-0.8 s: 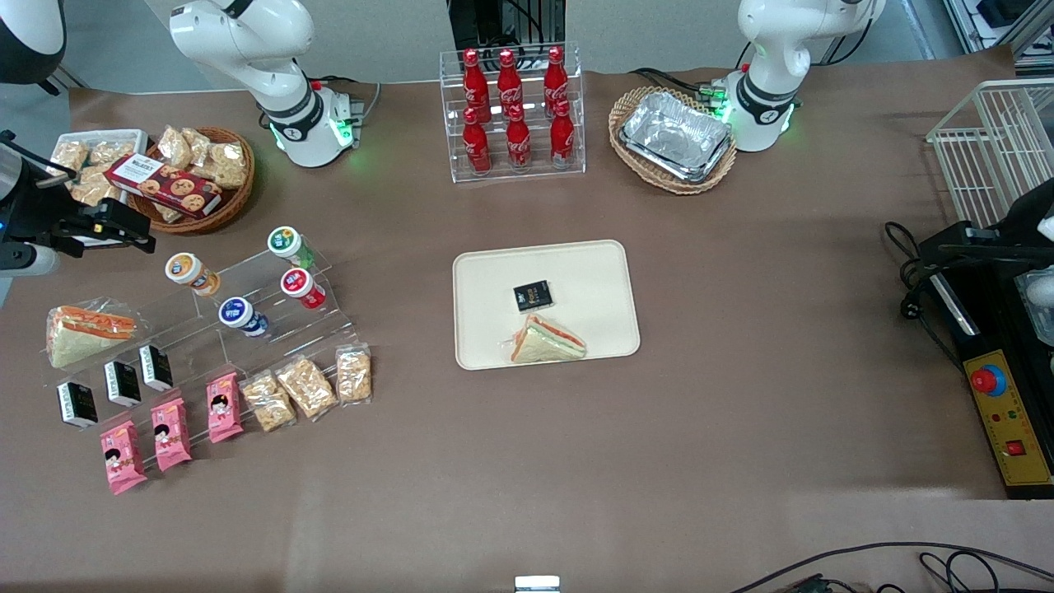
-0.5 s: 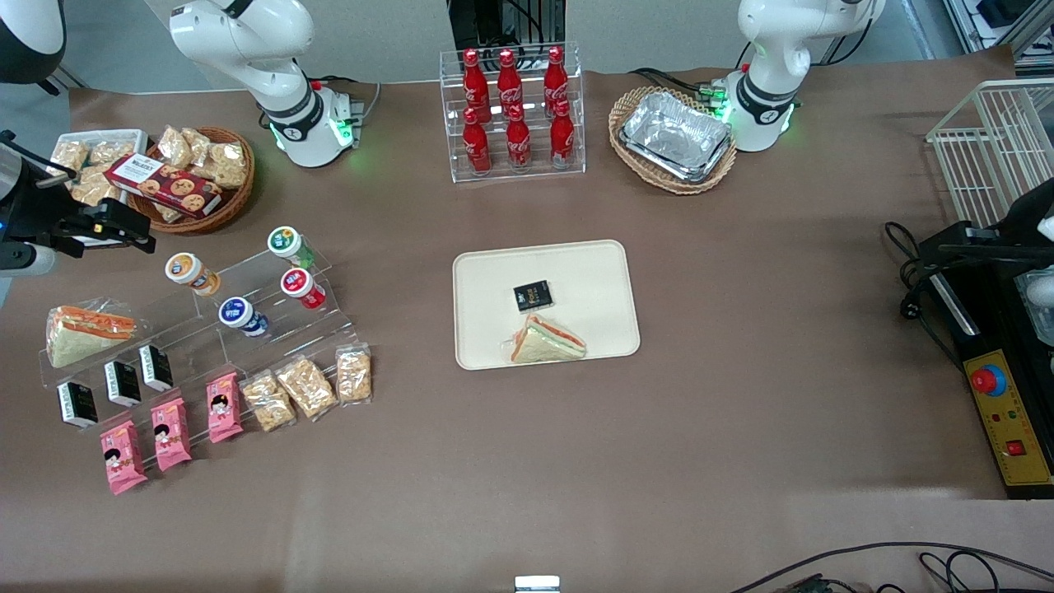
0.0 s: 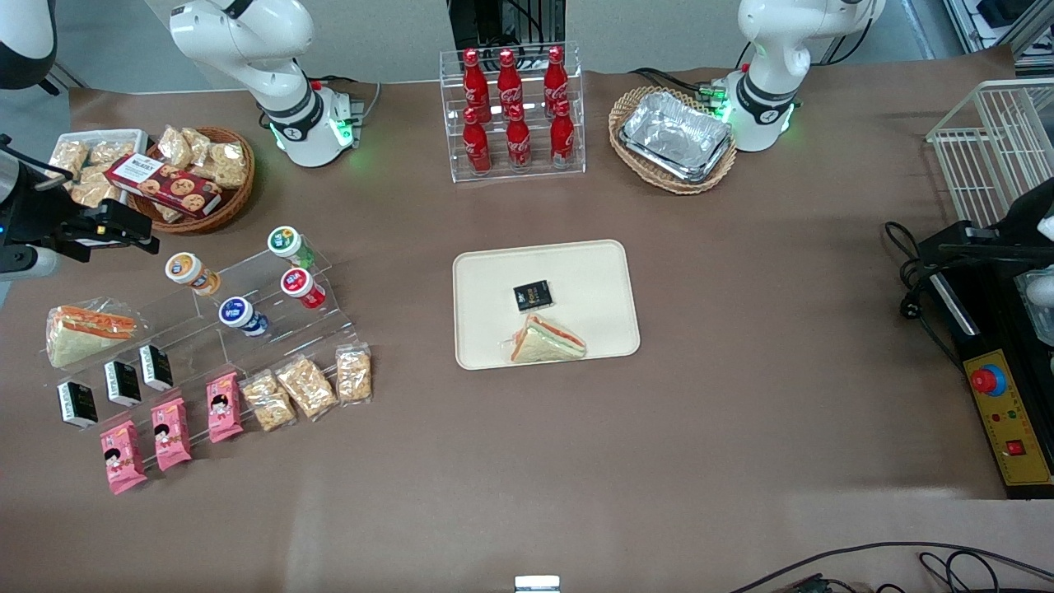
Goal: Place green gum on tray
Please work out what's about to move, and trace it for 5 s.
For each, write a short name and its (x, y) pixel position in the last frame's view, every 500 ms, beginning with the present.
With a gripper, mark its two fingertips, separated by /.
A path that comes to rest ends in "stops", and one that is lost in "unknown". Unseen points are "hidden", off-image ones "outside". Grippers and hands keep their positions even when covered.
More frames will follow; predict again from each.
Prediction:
green gum bottle with white lid: (292, 247) (292, 247) (292, 247) (292, 247) (292, 247) (292, 247) (292, 247) (292, 247) (283, 243) (290, 228) (317, 208)
gripper: (94, 255)/(156, 248) (126, 256)/(185, 247) (179, 234)/(233, 227) (211, 232)/(261, 228) (233, 238)/(280, 237) (250, 244)/(296, 244) (263, 247)/(307, 247) (277, 248)/(306, 248) (275, 247)/(303, 247) (234, 210)/(266, 210) (269, 199)/(303, 201)

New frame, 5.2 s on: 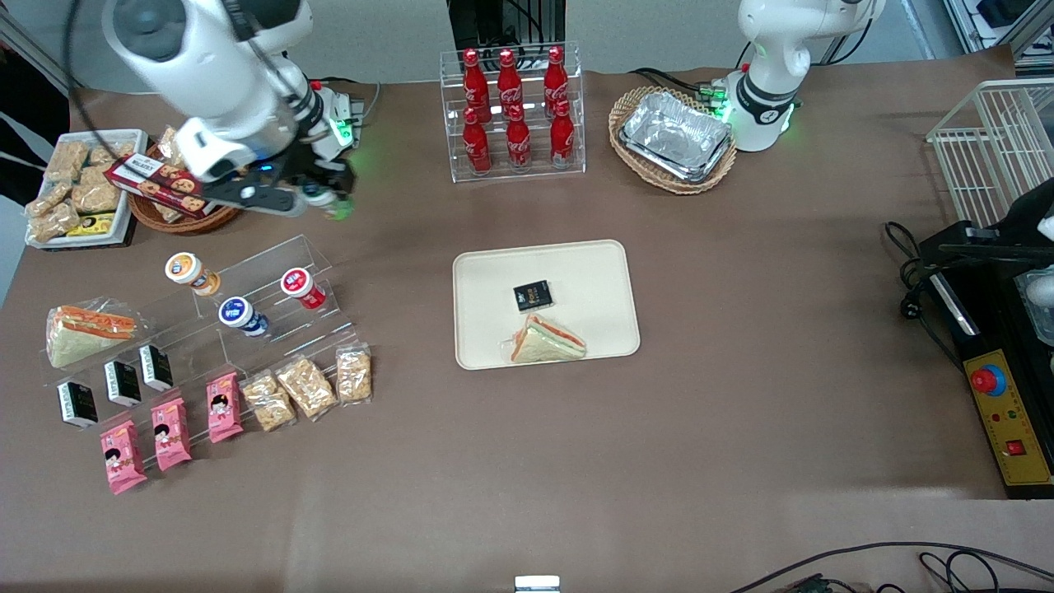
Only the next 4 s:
green gum bottle with white lid: (328, 201) (429, 215) (470, 257) (475, 279) stops
gripper: (311, 190)/(344, 196) (421, 203)/(449, 214) (463, 246)/(486, 260) (469, 271)/(490, 283) (473, 273)/(495, 286) (467, 268)/(499, 288) (449, 260)/(486, 278) (354, 219)/(408, 233) (216, 237)/(278, 237)

